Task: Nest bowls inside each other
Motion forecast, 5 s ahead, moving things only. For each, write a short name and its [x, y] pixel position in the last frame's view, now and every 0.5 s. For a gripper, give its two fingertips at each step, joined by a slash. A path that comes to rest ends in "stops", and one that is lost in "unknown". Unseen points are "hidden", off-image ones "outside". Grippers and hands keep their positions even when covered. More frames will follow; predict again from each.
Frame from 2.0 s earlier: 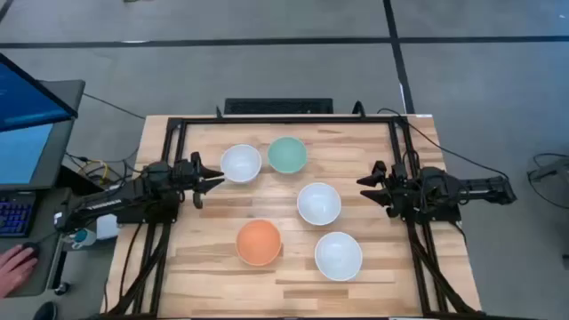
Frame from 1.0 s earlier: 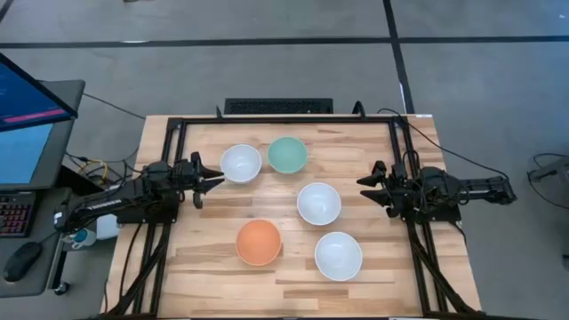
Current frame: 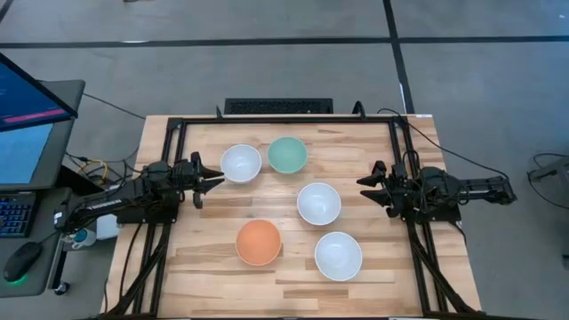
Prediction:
orange bowl: [259, 243] [259, 243] [259, 243] [259, 243] [259, 243] [259, 243] [259, 243] [268, 251] [284, 257] [291, 258] [297, 262]
robot's left gripper: [224, 175]/[225, 180] [223, 167]/[224, 170] [221, 163]/[222, 163] [224, 169]/[223, 169] [224, 171]/[223, 172] [229, 178]/[230, 180] [239, 205]/[239, 205] [245, 234]/[245, 235] [257, 226]/[259, 233] [267, 244]/[268, 249] [280, 238]/[282, 242]
robot's right gripper: [360, 193]/[357, 182] [360, 193]/[357, 182] [365, 184]/[361, 174] [384, 163]/[375, 158] [369, 158]/[364, 155] [355, 155]/[364, 146] [360, 153]/[370, 146] [356, 156]/[369, 146] [353, 158]/[371, 145] [355, 154]/[374, 142] [356, 152]/[374, 139]

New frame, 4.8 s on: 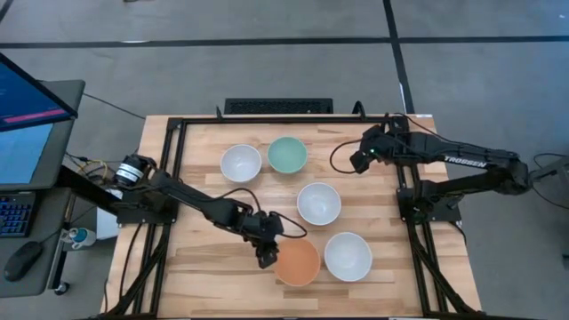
orange bowl: [297, 262] [297, 262] [297, 262] [294, 261] [291, 259] [286, 242] [298, 206] [310, 198] [310, 203] [310, 207] [312, 211]
white bowl: [319, 204] [319, 204] [319, 204] [319, 204] [319, 204] [319, 204] [319, 204] [319, 204] [316, 207] [312, 210] [311, 214]
robot's left gripper: [278, 245]/[279, 250] [281, 237]/[284, 241] [281, 247]/[283, 251] [288, 252]/[290, 256] [284, 253]/[284, 253] [282, 221]/[282, 221] [295, 188]/[295, 188] [307, 182]/[307, 182] [314, 180]/[314, 180] [311, 188]/[311, 188] [310, 191]/[310, 191]
robot's right gripper: [357, 153]/[375, 141] [355, 151]/[373, 137] [355, 151]/[372, 137] [356, 149]/[374, 135] [356, 148]/[374, 134] [354, 147]/[373, 134] [354, 140]/[372, 127] [357, 135]/[376, 124] stops

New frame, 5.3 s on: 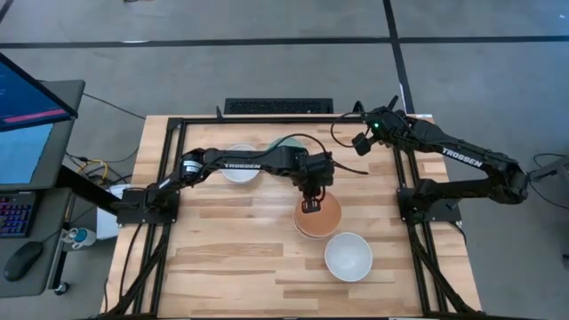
robot's left gripper: [319, 192]/[319, 192] [313, 195]/[314, 195] [312, 198]/[312, 199] [311, 198]/[312, 202] [310, 198]/[310, 199] [315, 198]/[316, 202] [315, 179]/[317, 190] [307, 152]/[310, 162] [300, 151]/[304, 161] [298, 153]/[301, 163] [298, 167]/[301, 177]
robot's right gripper: [359, 135]/[378, 123] [359, 135]/[378, 123] [359, 135]/[378, 123] [360, 135]/[379, 122] [358, 136]/[377, 124] [358, 137]/[376, 125] [356, 148]/[373, 134] [350, 193]/[363, 179] [343, 204]/[352, 194] [341, 208]/[348, 197] [340, 210]/[344, 204]

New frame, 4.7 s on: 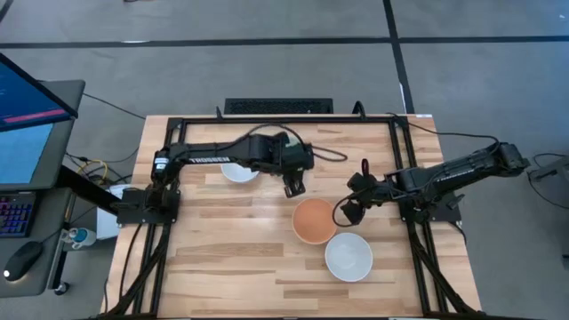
orange bowl: [315, 220] [312, 222] [308, 224] [304, 226] [304, 226] [304, 226] [304, 226] [304, 226] [304, 226] hidden hidden
white bowl: [349, 257] [349, 257] [349, 257] [349, 257] [349, 257] [349, 257] [348, 256] [347, 253] [346, 251] [335, 243] [316, 231]
robot's left gripper: [295, 162]/[299, 172] [296, 167]/[300, 177] [292, 168]/[295, 178] [292, 183]/[296, 192] [286, 181]/[290, 191] [283, 181]/[287, 191] [279, 181]/[283, 191] [278, 181]/[282, 191] [278, 181]/[281, 191] [274, 180]/[277, 190] [263, 186]/[267, 196]
robot's right gripper: [341, 209]/[348, 199] [336, 209]/[338, 205] [326, 217]/[330, 210] [332, 212]/[337, 204] [352, 218]/[358, 205] [357, 233]/[364, 221] [355, 242]/[362, 230] [351, 245]/[358, 233] [354, 236]/[355, 234] [349, 224]/[349, 224] [332, 210]/[332, 210]

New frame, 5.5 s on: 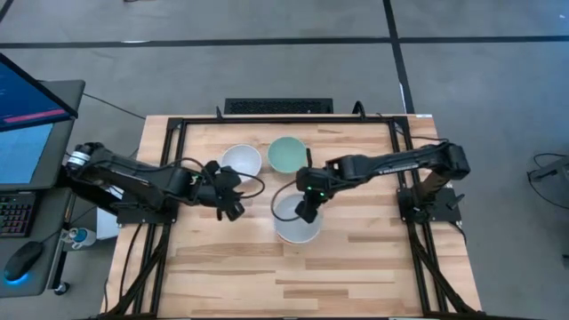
green bowl: [287, 155] [287, 155] [287, 155] [287, 155] [287, 155] [287, 155] [287, 155] [287, 155] [289, 160] [289, 166] [289, 185]
robot's left gripper: [239, 184]/[244, 192] [236, 184]/[240, 193] [235, 183]/[240, 192] [235, 183]/[239, 192] [237, 184]/[242, 193] [237, 178]/[242, 187] [237, 178]/[241, 186] [236, 176]/[241, 185] [236, 176]/[241, 185] [234, 176]/[239, 184] [229, 174]/[234, 182]
robot's right gripper: [306, 203]/[306, 202] [302, 211]/[303, 210] [301, 210]/[304, 206] [304, 186]/[311, 177] [305, 148]/[314, 143] [301, 155]/[311, 149] [300, 152]/[309, 146] [299, 157]/[306, 153] [302, 153]/[302, 153] [302, 153]/[302, 152] [303, 176]/[304, 175]

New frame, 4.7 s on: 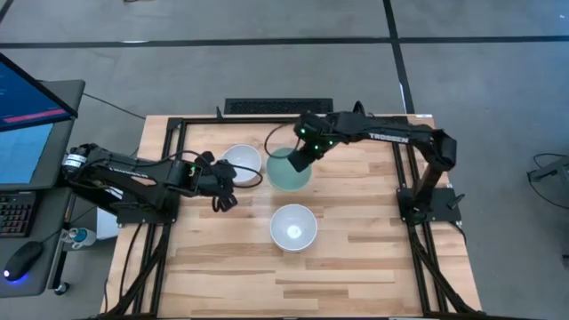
green bowl: [289, 169] [289, 196] [295, 219] [294, 228] stops
robot's left gripper: [230, 174]/[234, 183] [226, 173]/[231, 182] [225, 172]/[229, 181] [227, 174]/[232, 183] [229, 178]/[234, 186] [225, 170]/[230, 180] [227, 171]/[227, 180] [229, 174]/[226, 185] [235, 173]/[232, 182] [236, 180]/[236, 180] [246, 177]/[246, 177]
robot's right gripper: [302, 160]/[303, 159] [304, 186]/[304, 186] [311, 207]/[312, 206] [311, 218]/[313, 216] [297, 205]/[305, 198] [286, 159]/[297, 152] [305, 165]/[315, 155] [305, 162]/[316, 153] [308, 160]/[319, 151] [317, 139]/[329, 132] [338, 139]/[350, 131]

